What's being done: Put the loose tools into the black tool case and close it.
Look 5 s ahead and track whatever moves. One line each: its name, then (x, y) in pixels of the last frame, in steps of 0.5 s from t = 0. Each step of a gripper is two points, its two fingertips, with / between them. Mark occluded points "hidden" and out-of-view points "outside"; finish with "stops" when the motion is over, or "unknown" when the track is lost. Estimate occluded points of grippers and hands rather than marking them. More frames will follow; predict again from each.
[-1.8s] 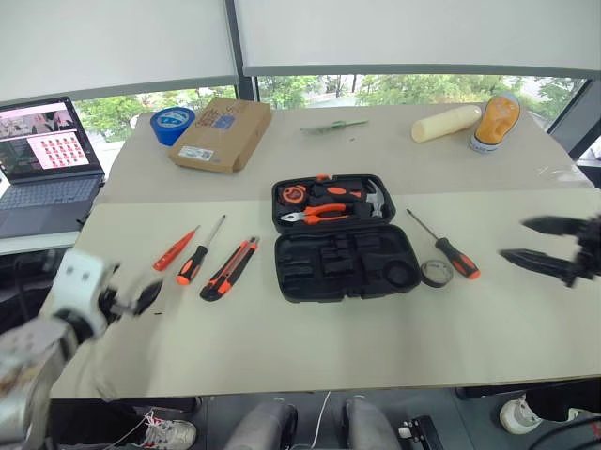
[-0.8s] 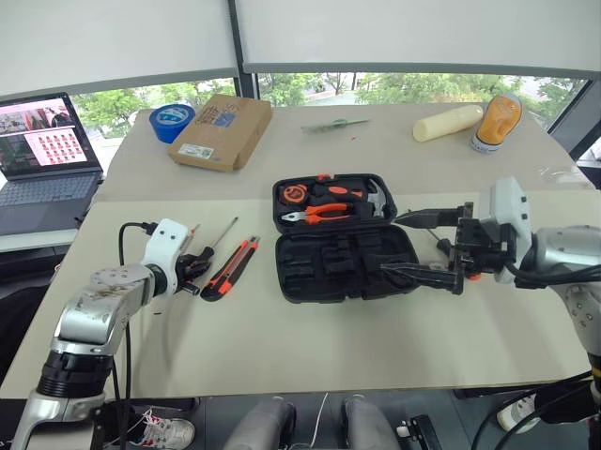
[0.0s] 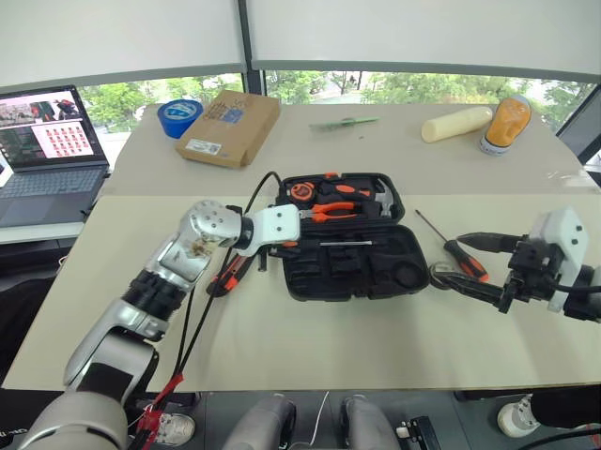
black and orange screwdriver: (316, 247) (325, 238) (329, 241) (329, 240) (327, 240) (324, 240) (322, 240) (318, 240) (314, 240) stops
black and orange screwdriver: (457, 252) (457, 251) (458, 252) (459, 252) (455, 251) (450, 249) (444, 243) (435, 229) (426, 215) (365, 236) (356, 244)
orange voltage tester pen: hidden (181, 245) (182, 245) (183, 244) hidden hidden hidden hidden (167, 252) (167, 252) hidden
orange and black utility knife: (236, 265) (237, 265) (237, 265) (238, 265) (236, 266) (234, 266) (231, 267) (228, 268) (224, 269) stops
roll of black tape: (443, 275) (443, 275) (444, 275) (445, 275) (442, 274) (437, 272) (435, 270) (432, 269) (428, 267) stops
black tool case: (350, 238) (350, 238) (351, 238) (352, 238) (349, 238) (345, 237) (343, 237) (339, 237) (335, 237) stops
left gripper: (298, 247)/(300, 252) (317, 237)/(318, 244) (327, 238)/(328, 246) (331, 236)/(332, 243) (311, 237)/(310, 257) (285, 240)/(283, 276) (284, 248)/(278, 296) (284, 247)/(280, 296) (284, 246)/(282, 295) (282, 244)/(282, 294) (279, 244)/(280, 294)
right gripper: (456, 238)/(433, 273) (469, 239)/(441, 272) (468, 239)/(439, 272) (468, 238)/(439, 271) (496, 248)/(464, 277) (532, 262)/(495, 285) (517, 261)/(486, 278) (486, 244)/(466, 260) (455, 228)/(445, 242) (397, 232)/(394, 249) (388, 231)/(390, 251)

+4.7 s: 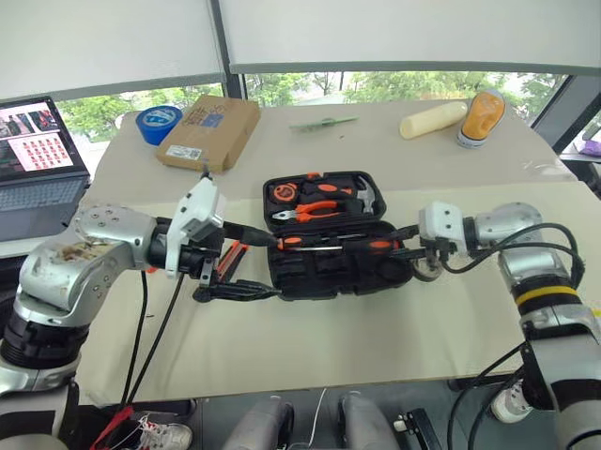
black and orange screwdriver: (313, 240) (313, 240) (309, 239) (306, 239) (302, 241) (300, 241) (313, 240) (309, 240) (307, 240) (315, 237) (312, 238)
orange voltage tester pen: (166, 252) hidden hidden (159, 252) (155, 254) (153, 252) (167, 247) (162, 249) (159, 252) (179, 233) (280, 236)
orange and black utility knife: (223, 270) (223, 270) (218, 270) (215, 271) (212, 273) (208, 273) (222, 268) (218, 269) (216, 270) (223, 264) (220, 267)
roll of black tape: (426, 267) (426, 267) (423, 266) (420, 265) (415, 264) (413, 264) (426, 269) (423, 267) (420, 265) (428, 266) (425, 265)
black tool case: (333, 237) (333, 237) (330, 236) (327, 236) (323, 237) (321, 236) (334, 237) (331, 236) (328, 236) (335, 233) (332, 233)
left gripper: (280, 243)/(281, 292) (278, 246)/(279, 294) (276, 243)/(280, 292) (275, 241)/(278, 289) (259, 242)/(266, 288) (175, 259)/(200, 287) (110, 279)/(142, 302) (131, 241)/(156, 262) (158, 246)/(175, 255) (180, 225)/(189, 232) (284, 229)/(288, 239)
right gripper: (387, 235)/(385, 255) (389, 229)/(393, 248) (358, 209)/(358, 233) (349, 235)/(349, 240) (340, 238)/(339, 246) (357, 226)/(355, 250) (363, 220)/(358, 259) (378, 225)/(367, 269) (389, 224)/(370, 270) (412, 252)/(395, 292) (420, 259)/(399, 297)

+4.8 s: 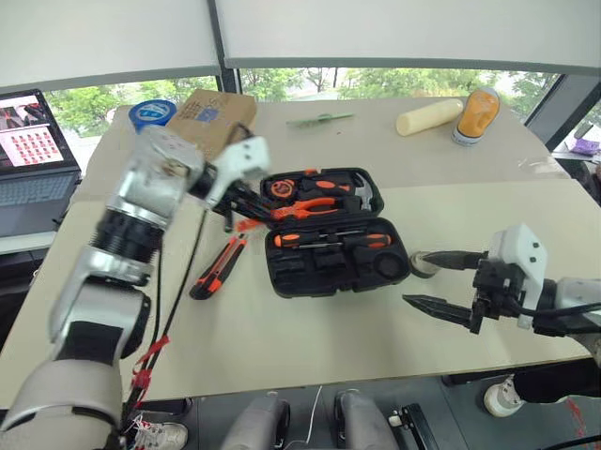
orange voltage tester pen: (263, 219) (306, 261) (307, 256) (306, 254) (307, 255) stops
left gripper: (271, 212)/(276, 222) (302, 254)/(307, 263) (308, 250)/(312, 260) (309, 248)/(313, 263) (299, 229)/(304, 255) (308, 244)/(308, 248) (307, 247)/(307, 251) (309, 251)/(309, 255) (309, 244)/(309, 256) (306, 230)/(307, 254) (307, 232)/(307, 252)
right gripper: (421, 257)/(402, 296) (418, 262)/(395, 298) (418, 260)/(394, 296) (417, 257)/(393, 293) (416, 258)/(393, 294) (415, 252)/(392, 287) (419, 245)/(394, 278) (419, 245)/(394, 277) (419, 243)/(393, 275) stops

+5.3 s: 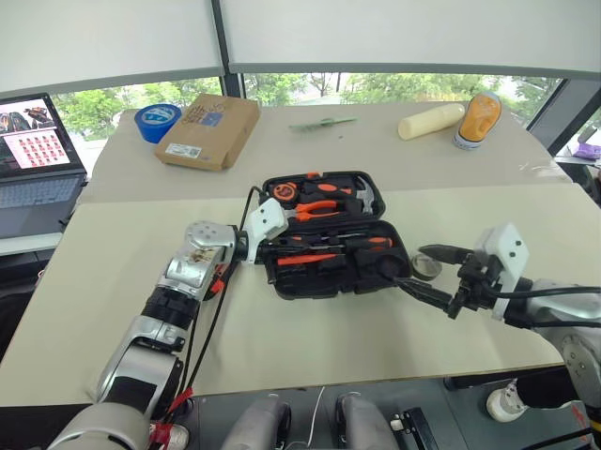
left gripper: (309, 246)/(309, 250) (315, 253)/(315, 258) (304, 249)/(304, 254) (308, 250)/(308, 254) (310, 255)/(310, 259) (308, 258)/(308, 263) (288, 238)/(291, 253) (258, 208)/(269, 240) (230, 246)/(244, 292) (161, 253)/(190, 284) (199, 269)/(222, 290)
right gripper: (418, 248)/(392, 278) (419, 250)/(393, 279) (419, 246)/(392, 276) (419, 246)/(392, 276) (419, 247)/(392, 276) (418, 248)/(392, 278) (432, 248)/(405, 278) (455, 247)/(428, 278) (492, 259)/(464, 291) (410, 224)/(393, 270) (375, 235)/(364, 284)

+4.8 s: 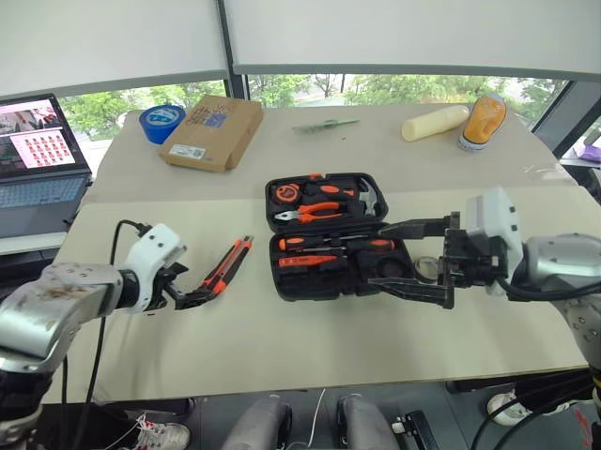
orange and black utility knife: (224, 269) (228, 266) (277, 201) (311, 255) (325, 277) (328, 279) (329, 279) (331, 278) (327, 279) stops
left gripper: (189, 269)/(216, 294) (214, 270)/(230, 284) (255, 200)/(260, 225) (288, 251)/(293, 271) (303, 271)/(308, 286) (310, 269)/(313, 278) (311, 278)/(314, 284) (317, 278)/(319, 284) (291, 220)/(295, 262) (304, 235)/(305, 286) (302, 245)/(305, 294)
right gripper: (377, 232)/(367, 280) (371, 240)/(360, 289) (396, 255)/(383, 300) (412, 263)/(392, 303) (419, 264)/(395, 301) (417, 264)/(392, 300) (417, 264)/(393, 300) (414, 269)/(391, 305) (511, 291)/(477, 317) (474, 272)/(448, 301) (432, 263)/(413, 286)

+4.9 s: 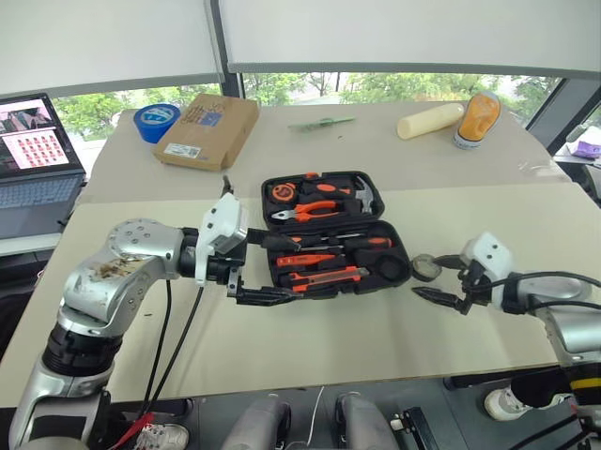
black and orange screwdriver: (313, 240) (314, 240) (314, 240) (314, 240) (312, 240) (311, 240) (315, 241) (319, 244) (314, 247) (308, 250) (306, 251)
black and orange screwdriver: (354, 244) (355, 244) (355, 244) (355, 244) (354, 244) (352, 244) (356, 245) (359, 247) (354, 253) (348, 259) (346, 262)
orange voltage tester pen: (308, 260) (308, 260) (308, 260) (308, 260) (307, 260) (306, 260) (311, 262) (316, 265) (307, 267) (299, 269) (295, 270)
orange and black utility knife: (322, 279) (322, 279) (322, 279) (322, 279) (322, 279) (321, 279) (326, 281) (332, 284) (323, 287) (313, 290) (308, 292)
roll of black tape: (425, 267) (439, 268) (419, 268) (400, 267) (391, 267) (389, 266) (394, 265) (399, 266) (392, 276) (384, 286) (380, 292)
black tool case: (332, 237) (333, 237) (333, 237) (333, 237) (332, 237) (332, 237) (334, 238) (337, 241) (332, 244) (328, 247) (326, 249)
left gripper: (301, 247)/(304, 295) (305, 241)/(308, 291) (303, 243)/(306, 293) (300, 245)/(304, 295) (277, 244)/(284, 285) (260, 250)/(265, 271) (271, 268)/(272, 271) (278, 277)/(279, 281) (275, 292)/(276, 296) (272, 308)/(273, 312) (261, 313)/(262, 317)
right gripper: (432, 261)/(411, 289) (432, 270)/(419, 275) (412, 268)/(400, 285) (393, 266)/(380, 295) (405, 250)/(393, 276) (413, 236)/(405, 248) (388, 242)/(387, 247) (381, 249)/(380, 254) (389, 267)/(388, 271) (396, 284)/(395, 289) (403, 294)/(402, 299)

